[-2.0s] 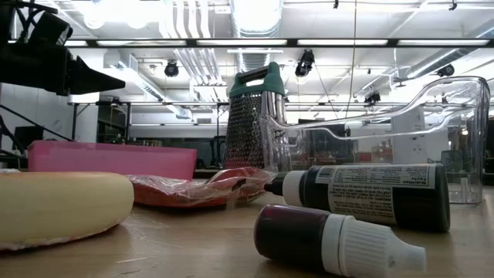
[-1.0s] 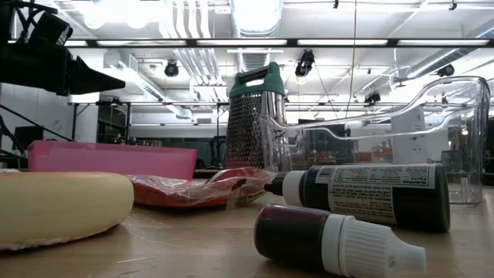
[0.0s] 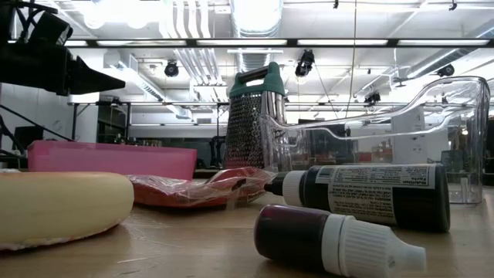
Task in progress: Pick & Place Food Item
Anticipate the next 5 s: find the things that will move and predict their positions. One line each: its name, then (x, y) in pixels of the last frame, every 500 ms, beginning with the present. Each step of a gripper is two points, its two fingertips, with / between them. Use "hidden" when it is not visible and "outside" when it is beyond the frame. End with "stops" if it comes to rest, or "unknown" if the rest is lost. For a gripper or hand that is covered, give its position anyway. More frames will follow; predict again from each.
red squeeze bottle: hidden hidden hidden (485, 39) (442, 29) (375, 63) (344, 93) (353, 122) (362, 158) (370, 173) (370, 174)
robot's right gripper: outside outside outside outside (430, 40)/(442, 44) (364, 75)/(373, 74) (341, 106)/(348, 104) (352, 133)/(358, 132) (360, 172)/(366, 170) (365, 190)/(371, 189) (358, 190)/(368, 190)

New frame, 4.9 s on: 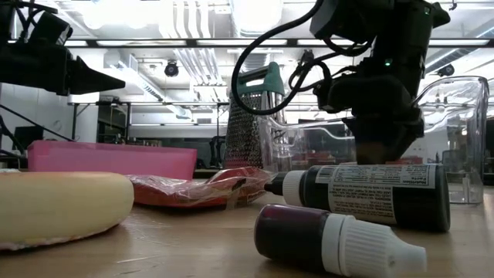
red squeeze bottle: (370, 174) (369, 175) (367, 175) (359, 177) (355, 178) (354, 178) (354, 178) (354, 178) (336, 177) (342, 176) (343, 176)
clear plastic bin: (374, 148) (360, 148) (359, 148) (358, 148) (357, 148) (357, 148) (357, 148) (357, 148) (340, 149) (346, 151) (347, 151)
robot's right gripper: (363, 190)/(370, 189) (357, 190)/(369, 190) (357, 187)/(369, 187) (334, 132)/(348, 140) (390, 65)/(395, 94) outside outside/(459, 36) (487, 2)/(443, 73) (365, 85)/(366, 116) (394, 139)/(398, 150) (384, 101)/(391, 116)

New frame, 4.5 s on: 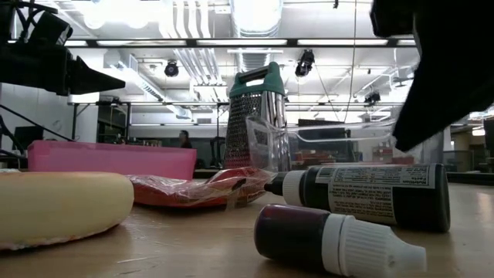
black squeeze bottle: (364, 194) (364, 194) (364, 194) (364, 194) (364, 194) (366, 195) (367, 194) (368, 192) (362, 177) (350, 115) (336, 42)
robot's right gripper: (394, 139)/(398, 150) (384, 101)/(391, 116) outside/(397, 43) (357, 104)/(365, 124) (357, 155)/(368, 167) (384, 188)/(391, 193) (397, 212)/(404, 216) (399, 212)/(402, 214) (396, 206)/(400, 208) (355, 117)/(361, 127) (341, 37)/(348, 49)

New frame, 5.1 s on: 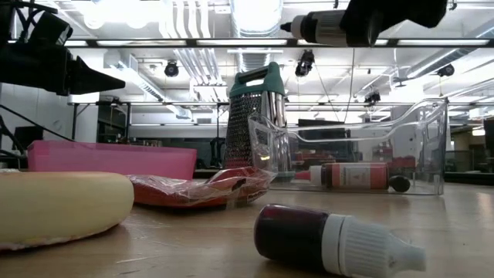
black squeeze bottle: (333, 28) (337, 52) (341, 77) (350, 106) (358, 135) (362, 156) (361, 163) (360, 170) (361, 175) stops
robot's right gripper: (341, 33)/(348, 44) (348, 55)/(355, 59) (355, 80)/(359, 83) (376, 127)/(378, 127) (382, 157)/(382, 156) (373, 159)/(375, 160) (379, 168)/(380, 169) (377, 168)/(379, 171) (373, 167)/(375, 170) (356, 144)/(359, 148) (303, 49)/(306, 65)

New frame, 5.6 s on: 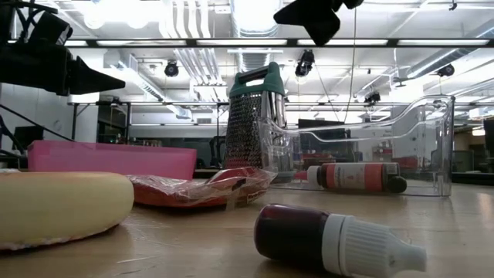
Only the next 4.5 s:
small purple dropper bottle with white cap: (338, 242) (338, 242) (338, 242) (338, 242) (338, 242) (338, 242) (340, 242) (347, 237) (353, 233) (356, 210)
robot's right gripper: outside/(275, 20) (293, 15)/(287, 40) outside/(319, 23) (341, 3)/(339, 41) (301, 40)/(309, 84) (290, 136)/(309, 157) (295, 196)/(318, 201) (322, 253)/(338, 242) (338, 262)/(344, 254) (340, 261)/(345, 255)

